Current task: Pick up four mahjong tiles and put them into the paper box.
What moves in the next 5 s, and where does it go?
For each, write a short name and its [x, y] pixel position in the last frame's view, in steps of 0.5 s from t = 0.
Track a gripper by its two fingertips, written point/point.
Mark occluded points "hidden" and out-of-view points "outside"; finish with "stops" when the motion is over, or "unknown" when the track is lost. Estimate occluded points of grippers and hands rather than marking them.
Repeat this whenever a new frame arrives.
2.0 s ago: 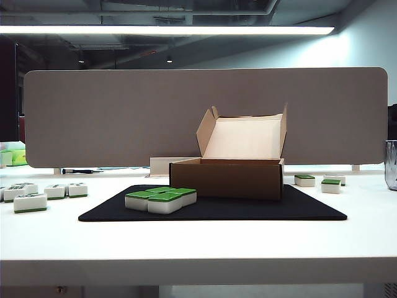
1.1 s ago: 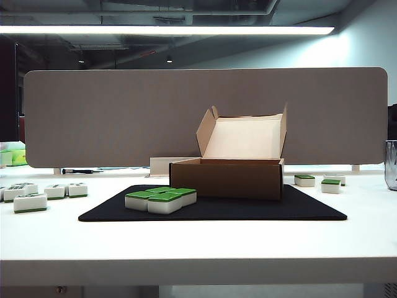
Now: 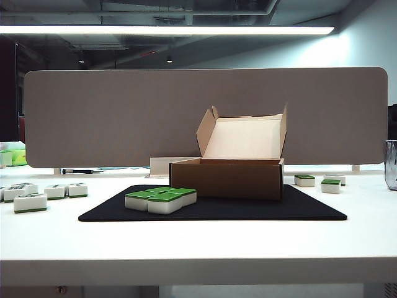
green and white mahjong tile: [161, 196] [161, 196] [161, 196] [161, 196] [161, 196] [161, 196] [161, 196] [161, 195] [162, 195] [161, 195] [175, 156]
green and white mahjong tile: [181, 197] [181, 197] [181, 197] [181, 197] [181, 197] [181, 197] [181, 197] [181, 197] [181, 197] [180, 197] [193, 157]
robot's left gripper: outside outside outside [64, 35]/[64, 35] [141, 88]/[142, 87] [173, 128]/[174, 127] [147, 166]/[184, 167] [151, 184]/[187, 187] [156, 198]/[188, 201] [161, 197]/[187, 200] [184, 142]/[210, 142]

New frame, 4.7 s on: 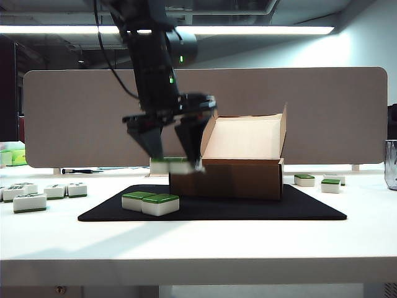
green and white mahjong tile: [162, 165] [187, 148] hidden hidden [199, 169] hidden hidden hidden hidden hidden hidden
green and white mahjong tile: [181, 166] [203, 148] hidden hidden [215, 169] hidden hidden hidden hidden hidden hidden
brown cardboard box: [233, 159] [233, 159] [231, 160] [228, 162] stops
robot's left gripper: [164, 169]/[190, 170] [192, 135]/[216, 136] [197, 165]/[221, 167] [189, 180]/[214, 182] [198, 172]/[223, 173] [199, 188]/[224, 190] [197, 188]/[227, 191] [202, 176]/[232, 177] [186, 133]/[215, 129] [151, 102]/[180, 101] [125, 146]/[158, 149]

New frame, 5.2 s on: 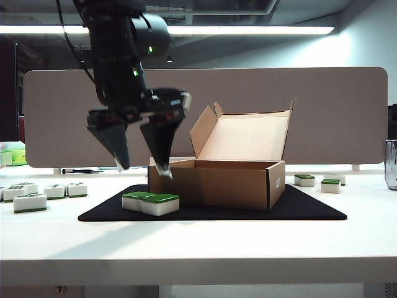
green and white mahjong tile: [139, 201] [139, 201] [144, 202] [145, 202] [145, 202] [145, 202] [157, 184] [175, 159] [190, 150] [195, 171] hidden
green and white mahjong tile: [160, 205] [160, 205] [164, 206] [164, 206] [164, 206] [164, 206] [177, 186] [194, 160] [208, 150] [213, 171] hidden
robot's left gripper: [126, 167]/[161, 172] [130, 190]/[165, 196] [138, 205]/[173, 212] [137, 204]/[172, 212] [140, 179]/[175, 184] [136, 203]/[172, 211] [139, 205]/[169, 212] [158, 154]/[190, 150] [187, 146]/[218, 146] [191, 175]/[221, 178] [190, 179]/[221, 182]

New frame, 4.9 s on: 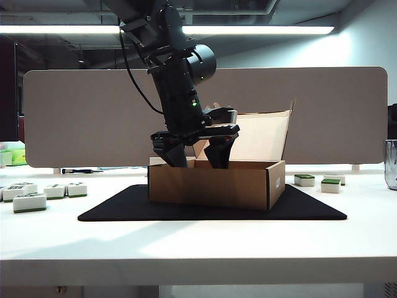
robot's left gripper: [190, 179]/[221, 182] [189, 178]/[224, 182] [189, 170]/[223, 172] [167, 110]/[198, 109] [88, 27]/[97, 26] [6, 17]/[6, 17] outside outside stops

